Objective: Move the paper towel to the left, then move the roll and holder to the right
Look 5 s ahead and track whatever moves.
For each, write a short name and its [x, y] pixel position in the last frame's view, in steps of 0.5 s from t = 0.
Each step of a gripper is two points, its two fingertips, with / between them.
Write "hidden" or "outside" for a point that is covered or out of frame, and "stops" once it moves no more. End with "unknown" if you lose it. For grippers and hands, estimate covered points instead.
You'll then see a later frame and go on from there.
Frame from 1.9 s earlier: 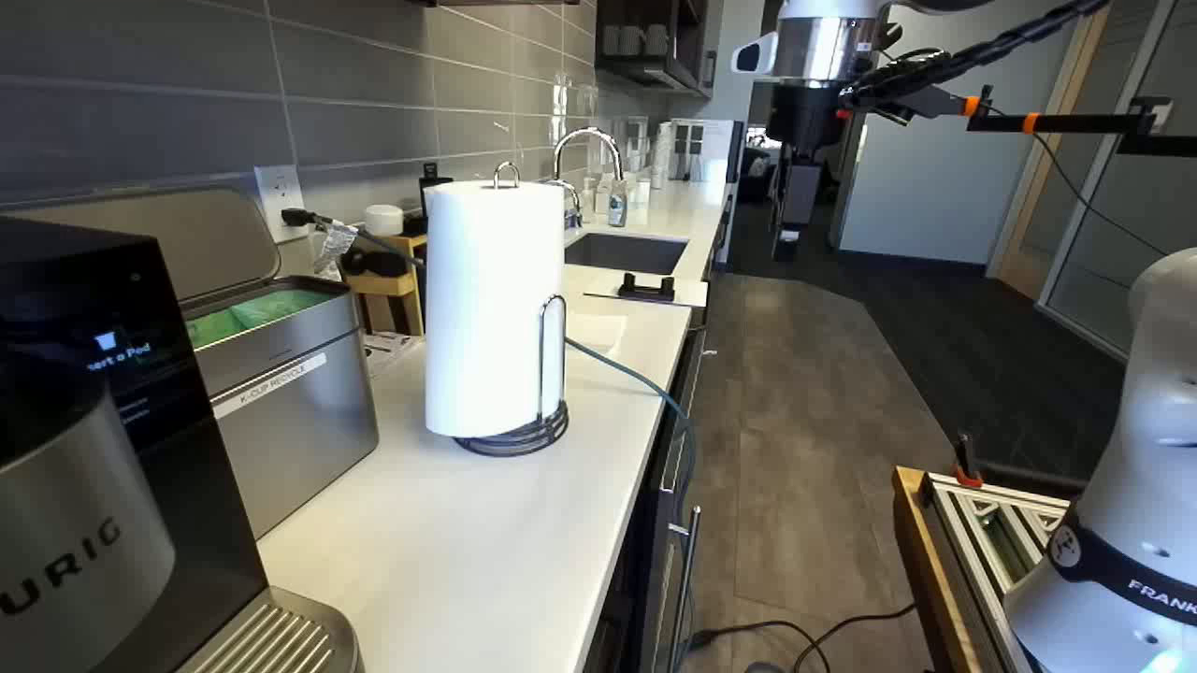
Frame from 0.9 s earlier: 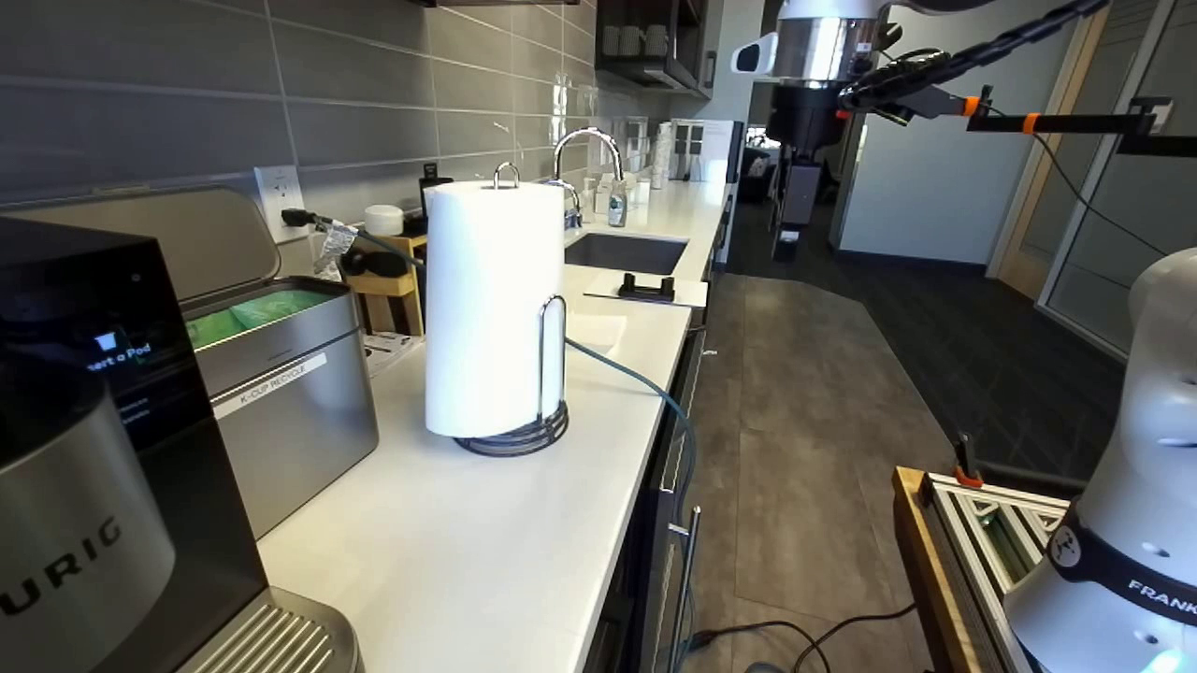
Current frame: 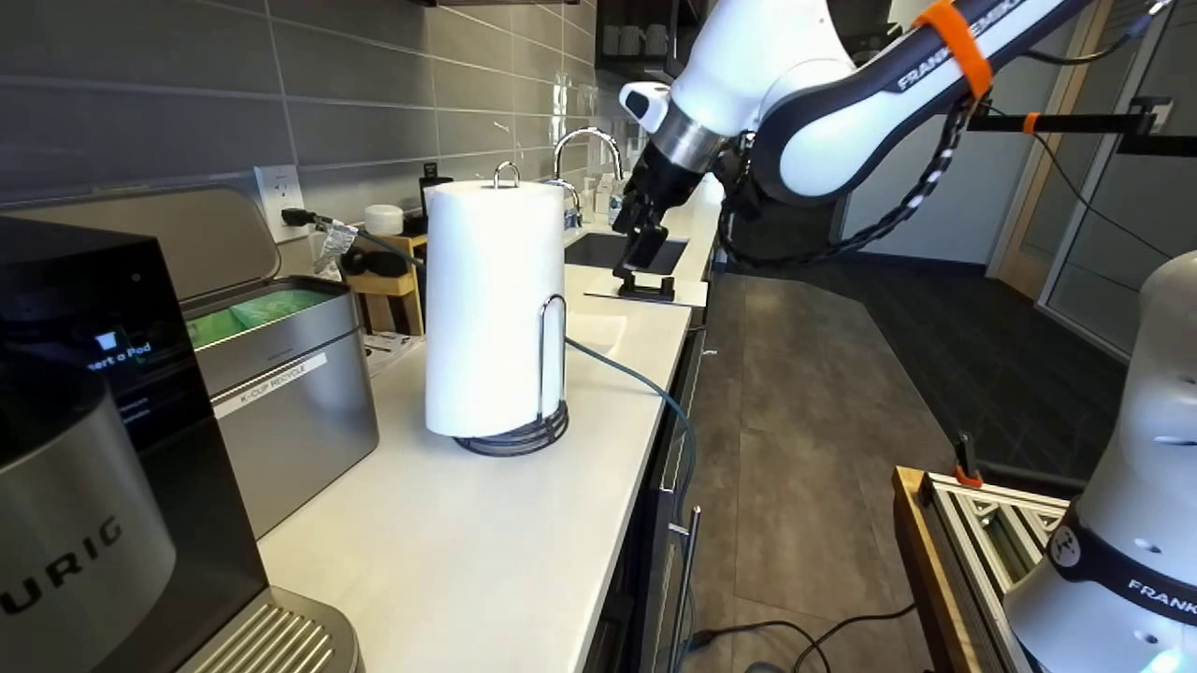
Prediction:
gripper: [617, 231]/[619, 274] [605, 244]/[616, 288] [596, 260]/[606, 303] [611, 322]/[621, 361] [584, 306]/[588, 344] [583, 313]/[586, 350] [579, 293]/[578, 329] [591, 296]/[591, 331] [590, 310]/[592, 346] [584, 311]/[585, 347] [584, 313]/[584, 338]

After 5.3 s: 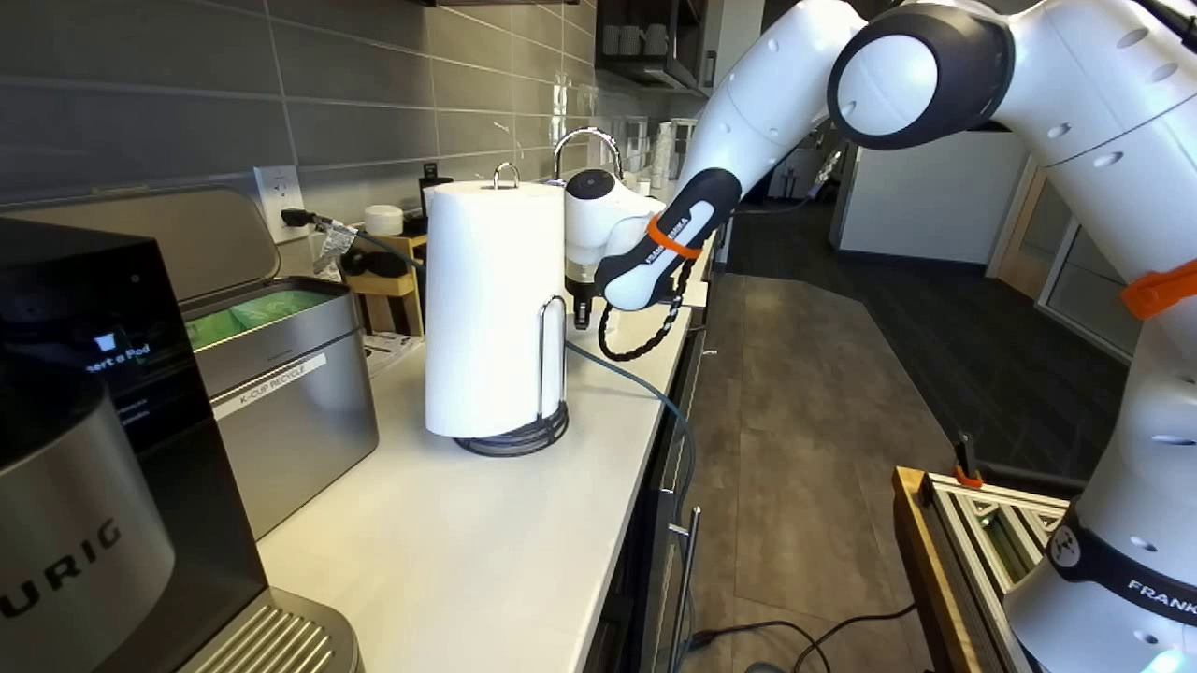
white paper towel sheet: [576, 333] [578, 319] [580, 303] [598, 299] [605, 306] [610, 310] [628, 329] [628, 366] [630, 427] [651, 488] [615, 499]
gripper: [582, 315]/[582, 326] [583, 311]/[583, 312] [600, 287]/[600, 287] [625, 275]/[625, 275] [634, 270]/[634, 271] [640, 283]/[640, 284] [698, 297]/[699, 297] [705, 296]/[706, 296] [668, 336]/[669, 336] [595, 346]/[596, 346] [585, 352]/[585, 353]

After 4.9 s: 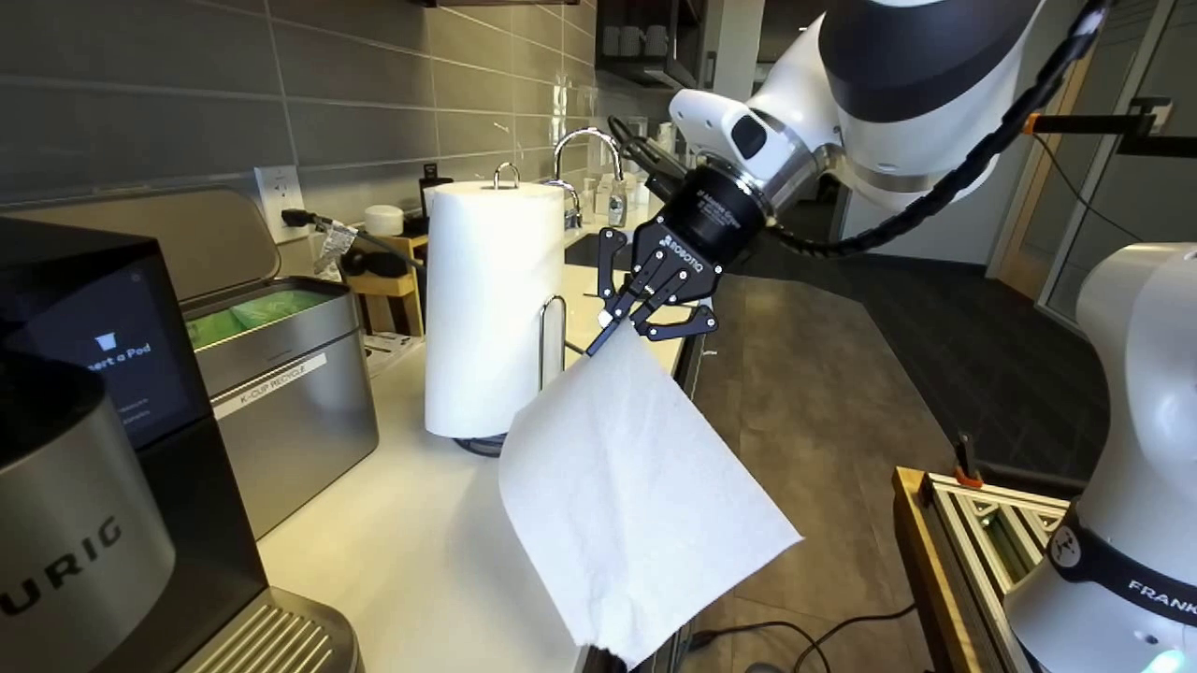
white paper towel sheet: [634, 501] [564, 492] [523, 545] [485, 602] [465, 611] [457, 602] [463, 581] [473, 569] [478, 570] stops
gripper: [592, 358]/[593, 358] [557, 352]/[558, 353] [538, 401]/[539, 402] [532, 470]/[532, 471] [484, 488]/[485, 488] [456, 466]/[457, 467] [446, 437]/[468, 480] [460, 383]/[507, 458] [468, 330]/[517, 408] [424, 294]/[483, 381] [480, 189]/[508, 266]

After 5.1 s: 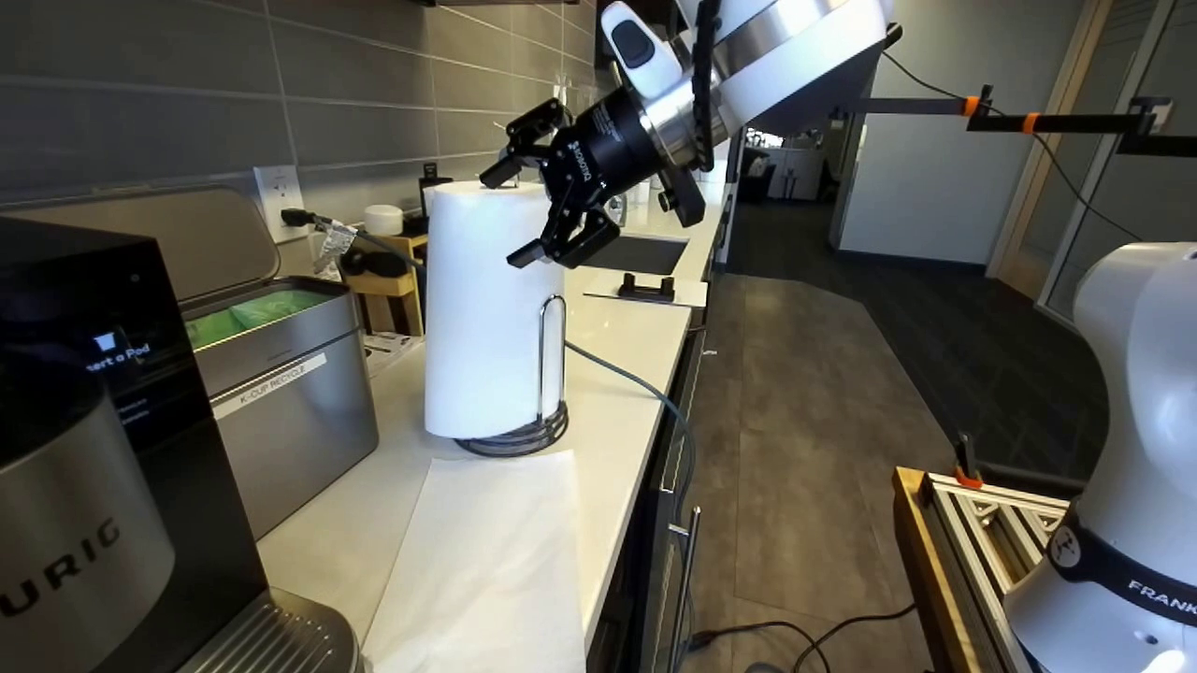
gripper: [484, 187]/[511, 261] [483, 198]/[510, 271] [517, 217]/[539, 278] [509, 88]/[532, 148] [539, 77]/[561, 140] [550, 82]/[589, 144] [537, 54]/[581, 124] outside/[570, 59] outside/[568, 15] [512, 12]/[587, 79] [503, 25]/[576, 85]

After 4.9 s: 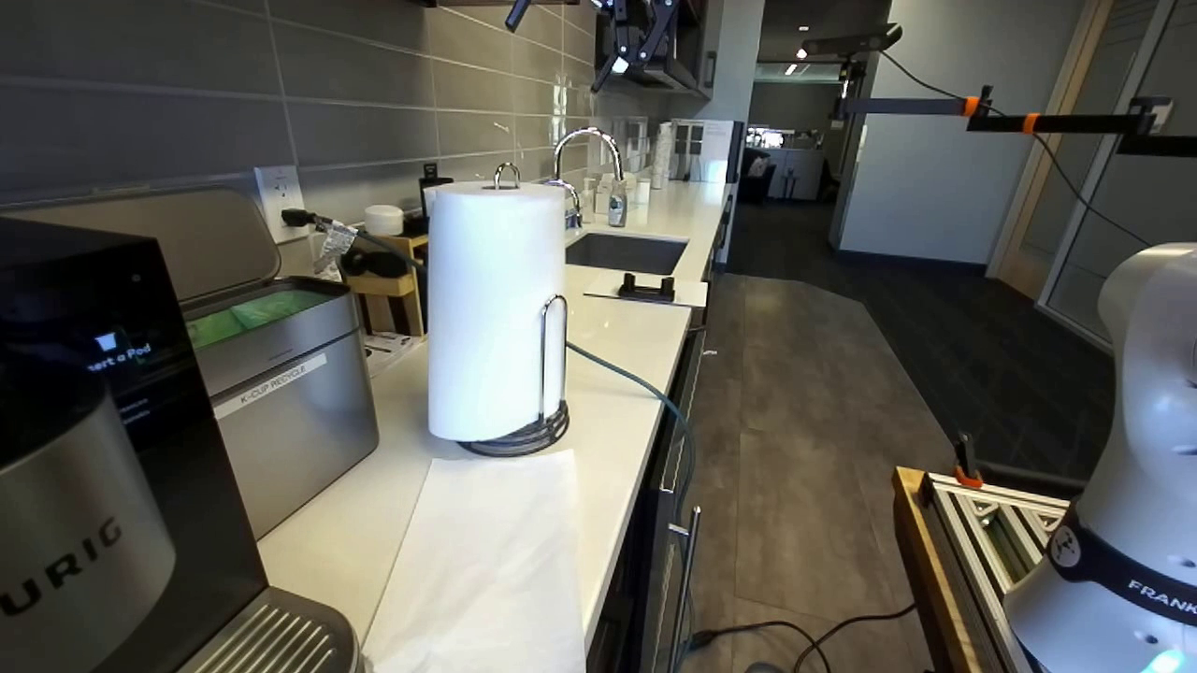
gripper: [513, 34]/[591, 91] [481, 17]/[547, 78] [494, 43]/[561, 91] [522, 67]/[592, 103] [527, 67]/[604, 95] [510, 79]/[585, 108] [498, 115]/[550, 142] [490, 123]/[523, 153] [487, 122]/[521, 152] [492, 153]/[528, 179] [492, 166]/[510, 179]

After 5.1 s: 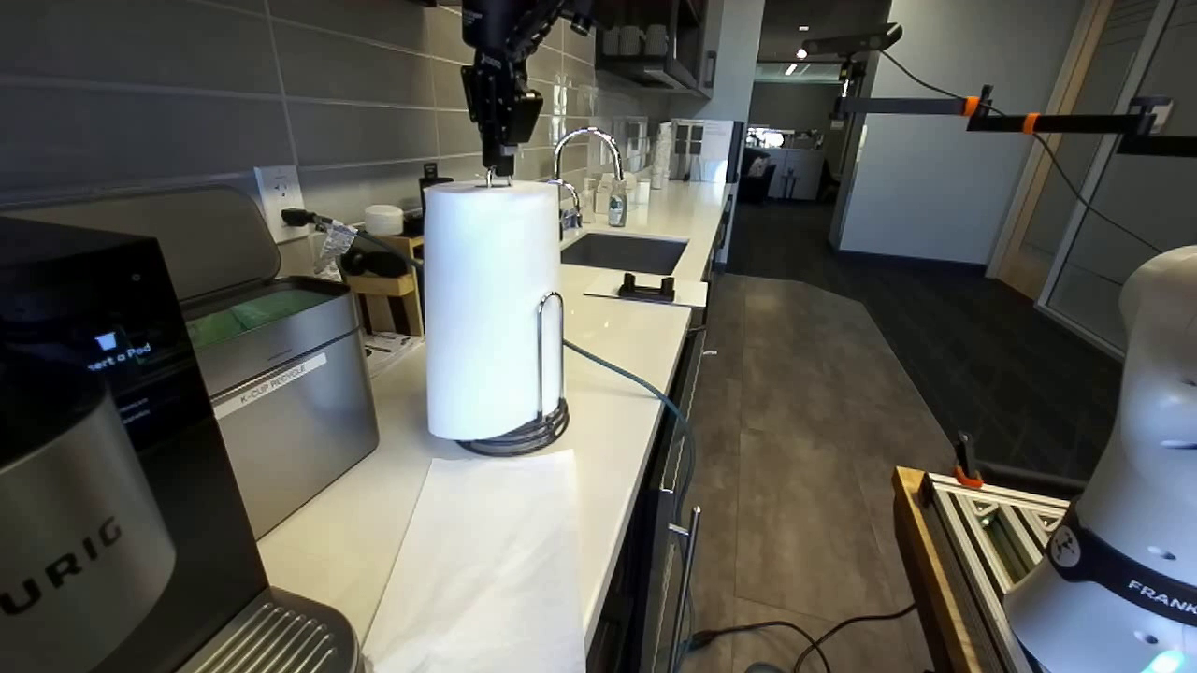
paper towel roll on wire holder: [494, 312] [499, 301] [504, 284] [514, 228] [537, 189] [558, 192] [571, 218] [582, 245] [598, 257] [603, 255] [610, 258]
gripper: [494, 165]/[505, 174] [510, 170]/[513, 172] [526, 133]/[529, 134] [540, 68]/[544, 69] [565, 33]/[567, 33] [591, 66]/[591, 67] [588, 78]/[589, 79] [601, 137]/[600, 138] [620, 156]/[618, 157] [626, 152]/[621, 154] [636, 109]/[615, 118]

